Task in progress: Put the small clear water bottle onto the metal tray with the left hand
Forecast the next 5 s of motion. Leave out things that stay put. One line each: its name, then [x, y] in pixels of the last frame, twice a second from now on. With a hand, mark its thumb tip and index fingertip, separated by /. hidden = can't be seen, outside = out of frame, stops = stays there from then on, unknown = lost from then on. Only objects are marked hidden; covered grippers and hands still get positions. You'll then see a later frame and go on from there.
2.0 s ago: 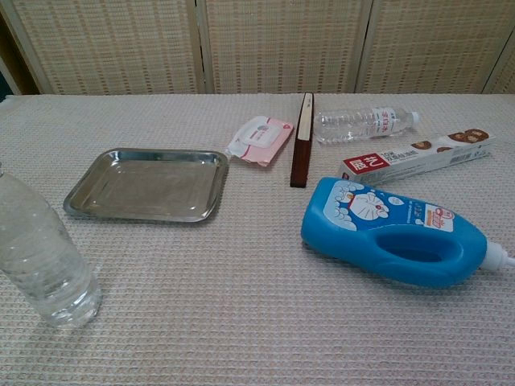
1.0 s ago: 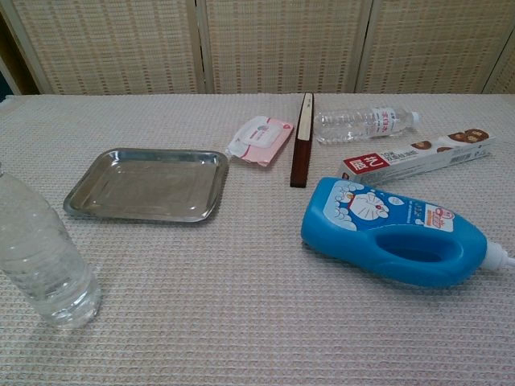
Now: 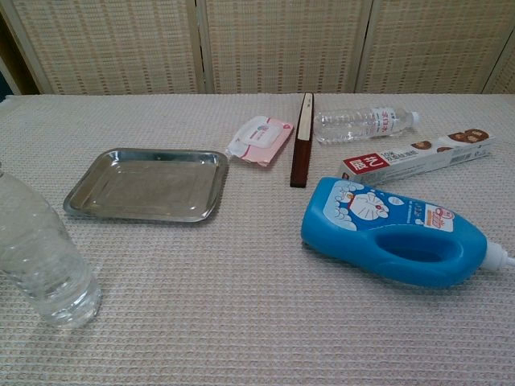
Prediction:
clear water bottle with green-and-white cap: [39, 251] [39, 251] [39, 251] [39, 251] [39, 251] [29, 246] [7, 168] [35, 125] [32, 112] [13, 126] [24, 125]
left robot hand: outside outside outside [20, 220]/[37, 151] [16, 231]/[45, 160] [12, 221]/[41, 192] [0, 156]/[8, 124] [2, 112]/[19, 73] [6, 100]/[21, 64] [9, 112]/[22, 85] [17, 107]/[30, 83]

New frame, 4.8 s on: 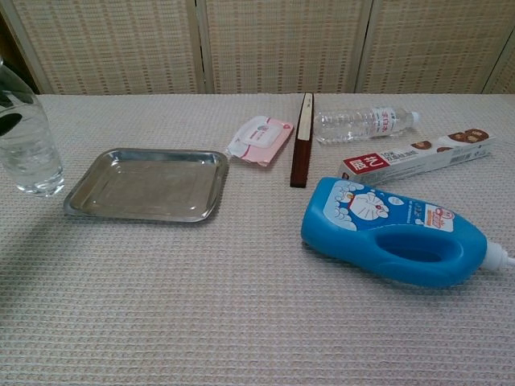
clear water bottle with green-and-white cap: [21, 131] [30, 116] [50, 102] [58, 48] [59, 61] [55, 57] [79, 86] [119, 125] [122, 132] stops
left robot hand: [20, 117]/[33, 92] [12, 91]/[24, 69] [45, 88]/[55, 62] [53, 38]/[65, 26] [58, 52]/[69, 35] [56, 40]/[63, 23] [82, 70]/[91, 55] [126, 112]/[135, 94] [130, 122]/[134, 85] [127, 132]/[127, 82] [123, 136]/[125, 82]

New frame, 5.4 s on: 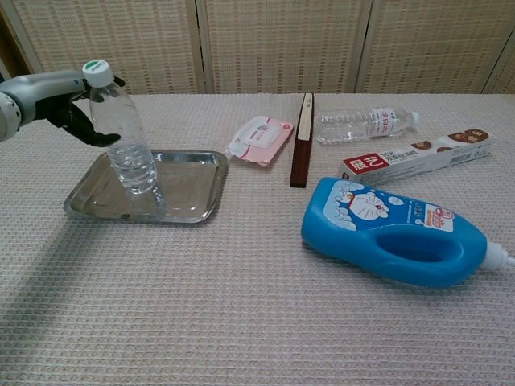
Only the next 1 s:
left robot hand: [120, 137]/[124, 84] [100, 143]/[105, 91] [58, 146]/[67, 92]

